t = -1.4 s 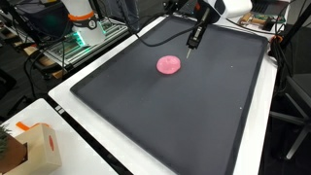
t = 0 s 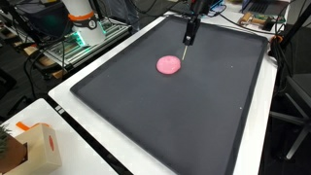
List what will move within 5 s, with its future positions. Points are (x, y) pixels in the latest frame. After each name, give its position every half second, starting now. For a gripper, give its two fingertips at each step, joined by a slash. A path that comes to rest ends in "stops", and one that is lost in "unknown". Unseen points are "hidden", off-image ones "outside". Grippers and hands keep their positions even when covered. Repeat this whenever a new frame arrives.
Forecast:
thin pale stick: (185, 51) (183, 50) (181, 50) (179, 49) (181, 45) (183, 37) (185, 27) (184, 19) (182, 15) (181, 14) (180, 19)
gripper: (187, 45)/(188, 45) (184, 43)/(185, 43) (182, 43)/(183, 43) (181, 43)/(182, 43) (183, 40)/(185, 40) (186, 32)/(187, 32) (186, 20)/(188, 19) (185, 10)/(187, 9) (182, 6)/(183, 5) (182, 6)/(183, 5) (180, 12)/(181, 10)

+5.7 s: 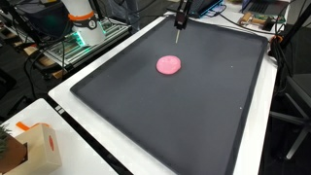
thin pale stick: (178, 35) (176, 45) (175, 52) (174, 56) (173, 59) (172, 60) (172, 61) (172, 60) (174, 56) (176, 45) (176, 31)
gripper: (179, 30)/(180, 28) (178, 41)/(179, 40) (175, 49)/(176, 48) (176, 53)/(176, 51) (174, 56)/(175, 54) (173, 58)/(174, 56) (173, 58)/(173, 56) (173, 58)/(174, 56) (175, 53)/(176, 51) (177, 40)/(178, 38) (177, 24)/(177, 22)

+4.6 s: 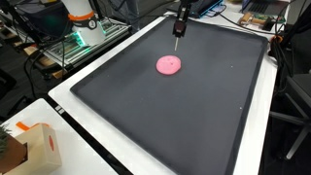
thin pale stick: (177, 42) (176, 28) (175, 16) (175, 10) (174, 8) (174, 9) (174, 10) (166, 17) (158, 34) (156, 42) (155, 48)
gripper: (178, 37)/(178, 35) (176, 21)/(177, 19) (177, 7)/(178, 6) (176, 2)/(177, 1) outside outside (174, 2)/outside (165, 12)/(165, 9) (158, 27)/(158, 24) (153, 41)/(152, 38) (147, 49)/(147, 46)

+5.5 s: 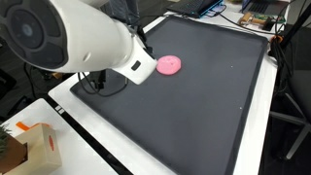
thin pale stick: (154, 54) (155, 57) (156, 58) (157, 59) (159, 58) hidden hidden (178, 28) (180, 30) (182, 33) (182, 38)
gripper: (146, 53)/(146, 50) (147, 57)/(147, 54) (148, 59)/(148, 56) (149, 60)/(149, 56) (152, 59)/(152, 56) (157, 54)/(157, 51) (167, 40)/(167, 37) (177, 24)/(178, 20) (184, 22)/(185, 20) (185, 27)/(185, 26) (186, 32)/(186, 32)

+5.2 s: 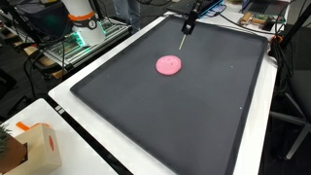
thin pale stick: (183, 40) (185, 45) (185, 48) (183, 48) (182, 49) (180, 47) (183, 41) (184, 31) (183, 21) (183, 15) (183, 15)
gripper: (186, 34)/(186, 34) (187, 38)/(188, 39) (187, 41)/(187, 41) (186, 42)/(186, 42) (184, 42)/(184, 43) (182, 42)/(182, 42) (185, 35)/(185, 35) (187, 25)/(188, 24) (185, 14)/(185, 13) (187, 6)/(187, 5) (187, 6)/(187, 5)

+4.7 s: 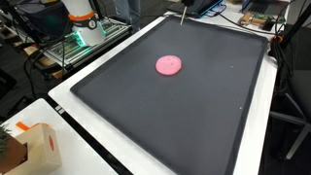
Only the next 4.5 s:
thin pale stick: (184, 14) (183, 15) (184, 22) (183, 32) (180, 40) (178, 47) (177, 51) (176, 53) stops
gripper: (187, 6)/(187, 5) (187, 6)/(187, 5) (187, 14)/(186, 13) (186, 26)/(185, 25) (182, 36)/(181, 34) (179, 43)/(178, 41) (178, 47)/(178, 46) (177, 50)/(176, 49) stops

